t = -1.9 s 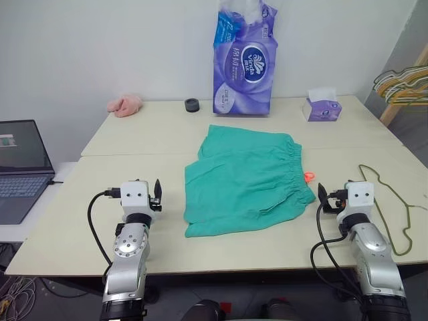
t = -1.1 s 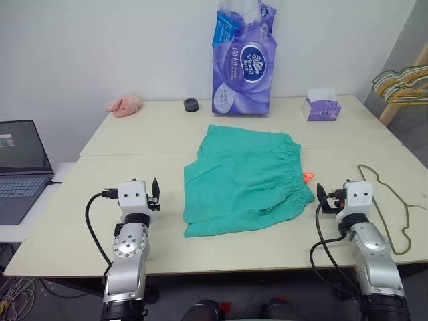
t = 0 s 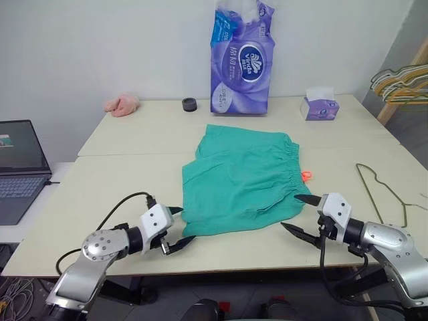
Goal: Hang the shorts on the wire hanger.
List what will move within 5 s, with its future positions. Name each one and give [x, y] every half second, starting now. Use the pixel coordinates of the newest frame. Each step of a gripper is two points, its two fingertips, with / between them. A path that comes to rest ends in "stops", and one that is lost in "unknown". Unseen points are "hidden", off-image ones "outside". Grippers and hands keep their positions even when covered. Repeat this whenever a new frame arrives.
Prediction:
green shorts: [242, 180] [242, 178] [238, 176] [234, 174] [230, 179] [233, 209] [235, 221] [233, 224] [232, 226] [231, 229] [229, 229]
olive green wire hanger: [389, 207] [387, 205] [381, 202] [373, 197] [371, 196] [370, 195] [369, 195] [365, 194] [360, 193] [352, 192] [343, 195]
left gripper: [184, 209]/[196, 236] [198, 210]/[206, 229] [202, 209]/[206, 218] [198, 201]/[200, 207] [191, 218]/[193, 221] [190, 271]/[194, 275] [201, 273]/[201, 296] [214, 253]/[215, 283] [227, 231]/[229, 265] [238, 213]/[241, 249] [223, 186]/[233, 215]
right gripper: [294, 196]/[280, 222] [295, 194]/[284, 222] [295, 190]/[289, 215] [284, 187]/[285, 202] [281, 195]/[284, 201] [300, 230]/[302, 235] [311, 229]/[317, 251] [330, 216]/[333, 236] [353, 203]/[349, 215] [366, 197]/[360, 200] [353, 194]/[350, 201]

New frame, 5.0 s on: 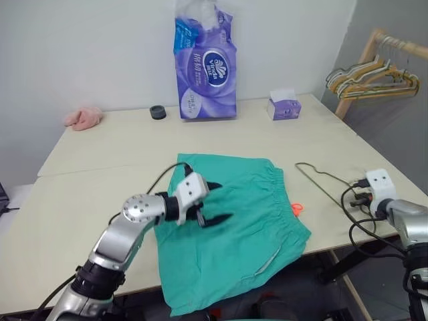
olive green wire hanger: [343, 195] [301, 160] [250, 171] [233, 177] [230, 178] [233, 182] [244, 195] [250, 199] [251, 198] [273, 189] [317, 191]
left gripper: [223, 186]/[233, 215] [189, 156]/[205, 174] [192, 165]/[206, 181] [205, 190]/[214, 208] [210, 206]/[213, 212] [210, 208]/[211, 211] [213, 212]/[215, 215] [216, 211]/[217, 215] [218, 205]/[220, 213] [208, 172]/[216, 184] [204, 178]/[212, 191]
right gripper: [353, 194]/[350, 201] [315, 150]/[313, 154] [268, 159]/[267, 162] [251, 163]/[250, 167] [248, 164]/[247, 167] [252, 168]/[251, 192] [272, 177]/[270, 210] [275, 193]/[274, 212] [276, 205]/[275, 211] [295, 212]/[294, 215] [330, 225]/[328, 228]

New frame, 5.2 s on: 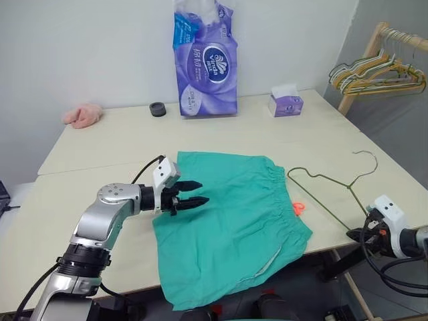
green shorts: [230, 225] [230, 225] [230, 225] [229, 225] [224, 226] [217, 228] stops
olive green wire hanger: [339, 194] [326, 196] [312, 189] [296, 181] [274, 176] [253, 172] [243, 176] [243, 183] [243, 190] [244, 191] [245, 178]
left gripper: [203, 185]/[210, 199] [204, 184]/[211, 198] [204, 182]/[211, 196] [201, 175]/[209, 188] [199, 158]/[207, 177] [197, 138]/[205, 165] [202, 153]/[207, 176] [205, 182]/[208, 192] [205, 200]/[207, 202] [208, 198]/[210, 201] [210, 190]/[212, 193]
right gripper: [347, 231]/[346, 234] [337, 234]/[335, 237] [327, 225]/[325, 228] [306, 212]/[305, 214] [286, 205]/[285, 208] [270, 202]/[269, 205] [263, 203]/[262, 207] [262, 204]/[261, 208] [269, 199]/[268, 209] [299, 178]/[296, 208] [292, 194]/[279, 217]

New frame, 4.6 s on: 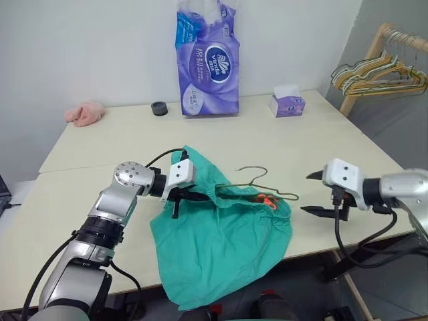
green shorts: [216, 229] [215, 226] [214, 227] [213, 229] [216, 227] [216, 228] [217, 230] [220, 229] [230, 226] [246, 219] [252, 215]
olive green wire hanger: [245, 189] [245, 176] [241, 179] [236, 189] [237, 183] [235, 188] [234, 192] [235, 192] [238, 192] [246, 186] [250, 185]
left gripper: [209, 197]/[211, 199] [210, 189]/[212, 192] [205, 192]/[207, 195] [198, 199]/[200, 202] [202, 196]/[203, 199] [199, 200]/[200, 203] [197, 204]/[199, 207] [197, 203]/[199, 206] [202, 200]/[203, 202] [213, 194]/[214, 196] [217, 193]/[218, 196]
right gripper: [306, 177]/[300, 208] [290, 197]/[276, 218] [282, 208]/[271, 219] [280, 213]/[278, 216] [283, 217]/[282, 220] [281, 222]/[280, 225] [286, 221]/[284, 224] [292, 218]/[291, 221] [288, 206]/[287, 209] [279, 190]/[278, 194] [280, 184]/[279, 199]

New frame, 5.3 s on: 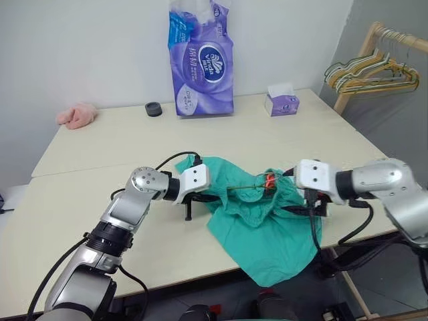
green shorts: [255, 216] [255, 219] [255, 219] [256, 219] [258, 222] [258, 223] [256, 225] [255, 225] [259, 220] [337, 202] [393, 176]
olive green wire hanger: [252, 187] [254, 193] [255, 193] [255, 187] [258, 179] [259, 184] [269, 195] [270, 189] [280, 178] [388, 153] hidden
left gripper: [219, 197]/[220, 200] [220, 201]/[222, 204] [221, 200]/[223, 203] [216, 190]/[219, 196] [200, 169]/[209, 191] [203, 172]/[205, 177] [197, 171]/[200, 175] [187, 164]/[193, 172] [188, 157]/[195, 169] [280, 170]/[285, 188] [352, 163]/[356, 187]
right gripper: [282, 175]/[280, 208] [292, 188]/[286, 213] [277, 196]/[274, 204] [280, 197]/[277, 202] [288, 199]/[286, 203] [290, 205]/[288, 209] [300, 219]/[299, 225] [300, 221]/[298, 225] [300, 217]/[298, 221] [373, 205]/[371, 208] outside

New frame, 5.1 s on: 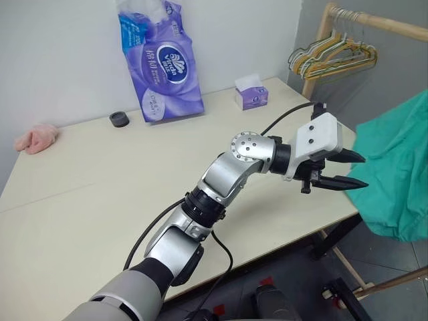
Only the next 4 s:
green shorts: [403, 171] [411, 189] [418, 208] [422, 228] [418, 219] [419, 224] [421, 253] [424, 282] hidden
left gripper: [366, 160]/[369, 185] [387, 155]/[390, 180] [407, 152]/[408, 179] [414, 154]/[412, 182] [414, 150]/[413, 178] [415, 130]/[420, 157] [317, 142]/[326, 158] [218, 155]/[232, 160] [144, 176]/[160, 175]

